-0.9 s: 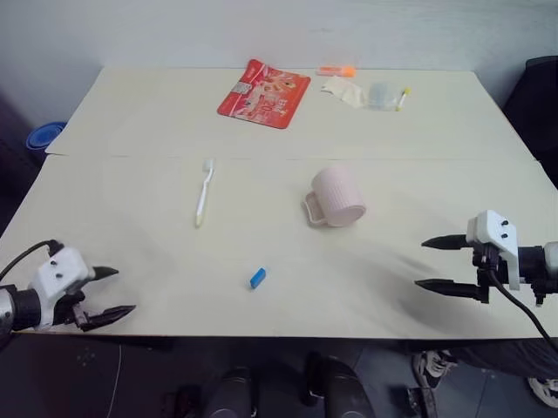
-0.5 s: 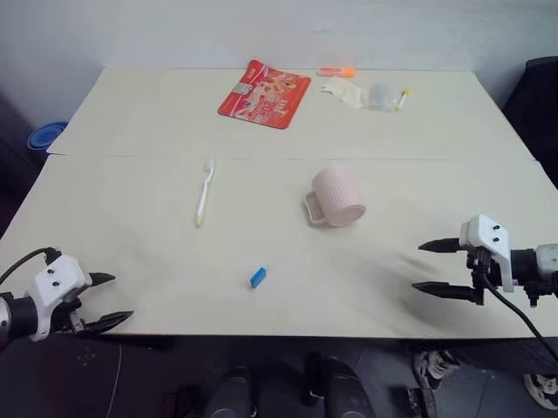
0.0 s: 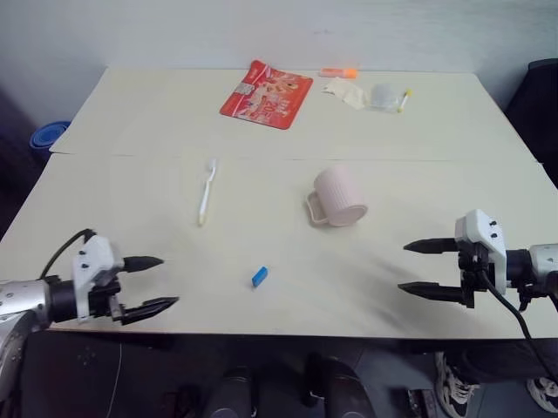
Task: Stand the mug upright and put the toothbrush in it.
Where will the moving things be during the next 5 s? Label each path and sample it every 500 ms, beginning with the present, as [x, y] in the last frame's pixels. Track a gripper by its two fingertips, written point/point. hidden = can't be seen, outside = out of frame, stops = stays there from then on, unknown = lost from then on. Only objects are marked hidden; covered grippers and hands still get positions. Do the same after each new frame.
small blue block: [260, 277] [263, 275] [265, 273] [195, 251] [108, 225] [86, 231] [78, 236] hidden hidden hidden [61, 246]
pink mug: [338, 197] [343, 198] [345, 198] [345, 198] [344, 198] [339, 197] [333, 195] [333, 192] [341, 184] [334, 187] [304, 189]
white toothbrush: [208, 192] [212, 190] [214, 189] [213, 189] [212, 190] [208, 191] [201, 191] [194, 192] [188, 194] stops
left gripper: [164, 261]/[180, 299] [236, 265]/[254, 301] [258, 263]/[270, 283] [193, 245]/[205, 255] [107, 224]/[119, 225] [81, 226]/[91, 230] [127, 213]/[145, 236] [189, 237]/[194, 273] [200, 231]/[207, 266] [202, 222]/[211, 259] [194, 198]/[206, 233]
right gripper: [403, 248]/[398, 286] [360, 260]/[357, 308] [364, 252]/[357, 298] [353, 241]/[345, 285] [339, 228]/[332, 272] [338, 220]/[328, 261] [327, 203]/[302, 227] [307, 198]/[282, 224] [319, 196]/[293, 216] [314, 188]/[307, 207] [290, 194]/[275, 206]

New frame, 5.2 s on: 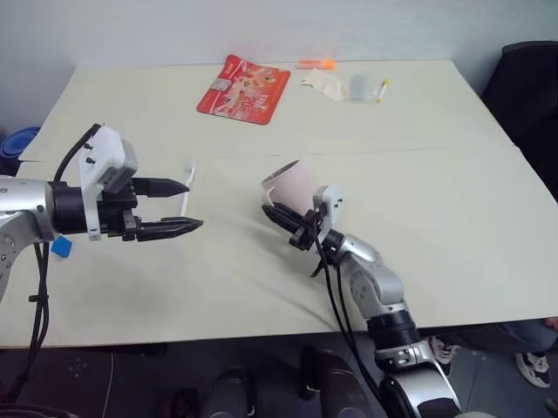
small blue block: [61, 246] [62, 246] [68, 243] [76, 237] [79, 233] [80, 233] [82, 231] [82, 233] [84, 232] [83, 233] hidden
pink mug: [292, 190] [302, 193] [318, 194] [331, 195] [335, 196] stops
white toothbrush: [187, 195] [187, 195] [191, 194] [198, 191] [202, 190] [205, 179] [245, 125] [360, 82] [365, 133] [366, 183] [365, 179]
left gripper: [190, 189]/[204, 222] [197, 186]/[212, 219] [203, 184]/[218, 214] [191, 166]/[213, 184] [198, 180]/[214, 188] [208, 170]/[212, 173] [248, 119]/[252, 122] [364, 78]/[369, 82] [360, 106]/[375, 110] [304, 138]/[324, 160] [232, 165]/[242, 208]
right gripper: [281, 196]/[262, 206] [304, 203]/[284, 220] [335, 210]/[314, 234] [360, 201]/[341, 239] [347, 174]/[329, 221] [358, 167]/[335, 212] [387, 179]/[360, 213] [418, 179]/[383, 206] [425, 174]/[388, 200] [422, 185]/[391, 214] [415, 206]/[394, 240]

